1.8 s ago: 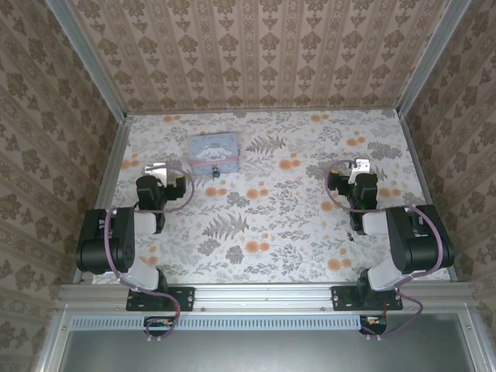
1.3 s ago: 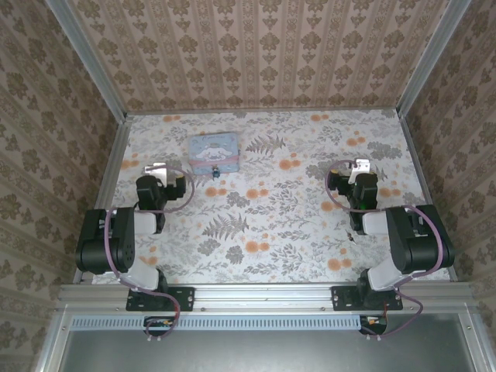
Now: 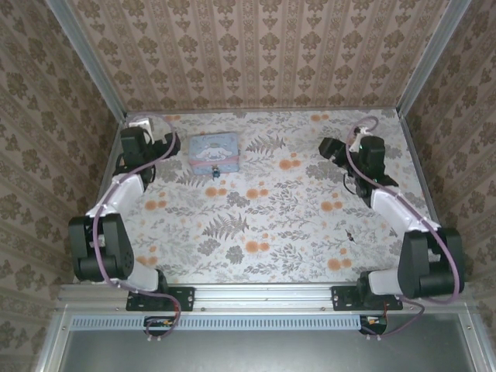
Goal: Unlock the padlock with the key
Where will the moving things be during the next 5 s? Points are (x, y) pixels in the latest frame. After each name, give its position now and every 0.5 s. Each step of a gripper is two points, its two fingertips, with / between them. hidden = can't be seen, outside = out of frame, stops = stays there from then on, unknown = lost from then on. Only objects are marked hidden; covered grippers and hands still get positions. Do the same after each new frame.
blue cartoon tin box: (214, 153) (214, 153) (215, 153) (231, 165) (246, 177) (254, 186) (257, 189) stops
small blue padlock: (215, 174) (215, 174) (217, 174) (230, 186) (243, 198) (253, 207) (257, 211) stops
robot's left gripper: (147, 144)/(173, 138) (176, 147)/(195, 137) (192, 153)/(210, 143) (200, 151)/(218, 143) (225, 172)/(246, 168) (230, 190)/(251, 185) (217, 177)/(239, 171) (241, 187)/(264, 186) stops
robot's right gripper: (323, 142)/(341, 150) (270, 139)/(282, 149) (238, 138)/(250, 147) (238, 148)/(245, 153) (265, 175)/(271, 180) (272, 184)/(284, 193) (319, 198)/(334, 208) (338, 217)/(353, 229) (333, 225)/(346, 237) (320, 228)/(333, 237) (296, 228)/(311, 233)

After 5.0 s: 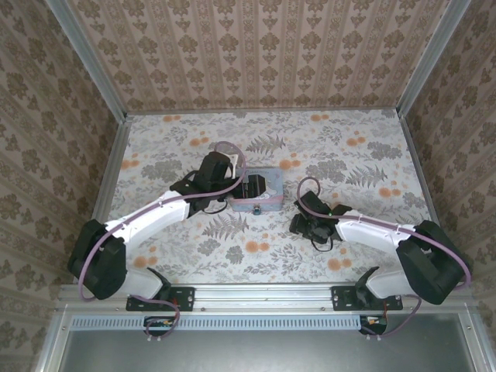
robot's left gripper: (240, 186)/(263, 185) (239, 188)/(262, 187) (239, 188)/(261, 186) (237, 187)/(260, 186) (219, 192)/(238, 181) (229, 190)/(245, 178) (252, 187)/(262, 177) (256, 181)/(266, 171) (241, 190)/(254, 180) (234, 197)/(249, 186) (233, 196)/(248, 186)
robot's right gripper: (296, 228)/(311, 233) (297, 230)/(313, 232) (301, 236)/(313, 235) (306, 236)/(312, 235) (306, 234)/(306, 234) (292, 210)/(293, 210) (279, 181)/(279, 181) (275, 180)/(275, 180) (284, 221)/(284, 222) (288, 234)/(298, 237) (282, 238)/(295, 239)

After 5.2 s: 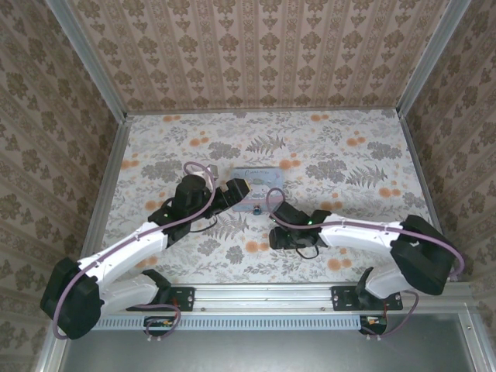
robot's right gripper: (275, 241)/(288, 240) (271, 244)/(284, 240) (271, 245)/(280, 242) (274, 243)/(275, 243) (279, 243)/(280, 243) (275, 238)/(276, 238) (274, 234)/(275, 234) (271, 237)/(275, 237) (271, 238)/(282, 237) (273, 241)/(285, 239) (268, 242)/(279, 239)

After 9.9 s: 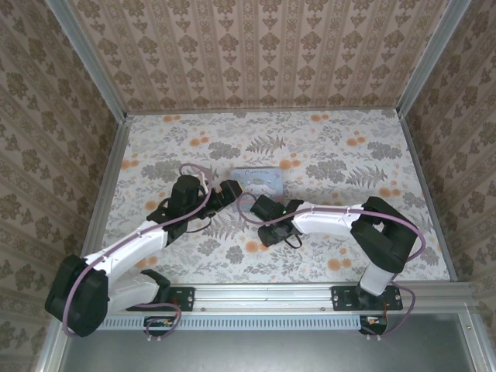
robot's left gripper: (226, 200)/(241, 189) (226, 200)/(241, 188) (225, 201)/(240, 190) (250, 195)/(255, 190) (262, 192)/(265, 188) (267, 191)/(269, 188) (270, 191)/(271, 190) (267, 188)/(267, 188) (270, 167)/(270, 167) (265, 157)/(265, 157) (249, 163)/(249, 163)
robot's right gripper: (266, 238)/(277, 232) (269, 233)/(270, 233) (268, 233)/(268, 232) (269, 189)/(269, 190) (268, 181)/(268, 182) (268, 181)/(269, 181) (269, 182)/(269, 182) (277, 171)/(285, 184) (279, 180)/(290, 189) (281, 185)/(292, 194) (275, 189)/(286, 198)

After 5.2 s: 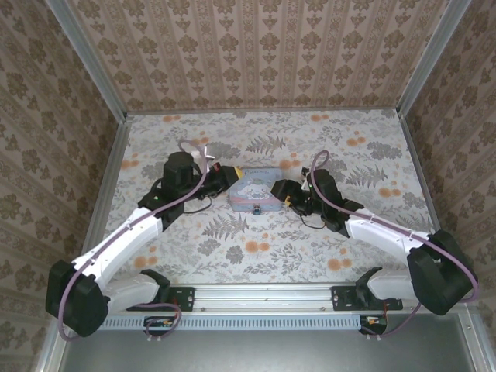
robot's left gripper: (242, 174)/(242, 174) (241, 192)/(241, 192) (243, 194)/(243, 194) (250, 198)/(250, 198) (252, 197)/(252, 197) (253, 198)/(253, 198) (254, 198)/(254, 198) (254, 196)/(255, 196) (242, 176)/(246, 173) (252, 184)/(254, 178) (253, 183)/(253, 178)
robot's right gripper: (271, 189)/(282, 198) (264, 184)/(269, 191) (250, 186)/(255, 197) (248, 182)/(251, 196) (247, 183)/(250, 198) (248, 184)/(249, 196) (251, 189)/(251, 189) (253, 187)/(253, 188) (261, 182)/(261, 183) (255, 180)/(255, 181) (255, 178)/(255, 180)

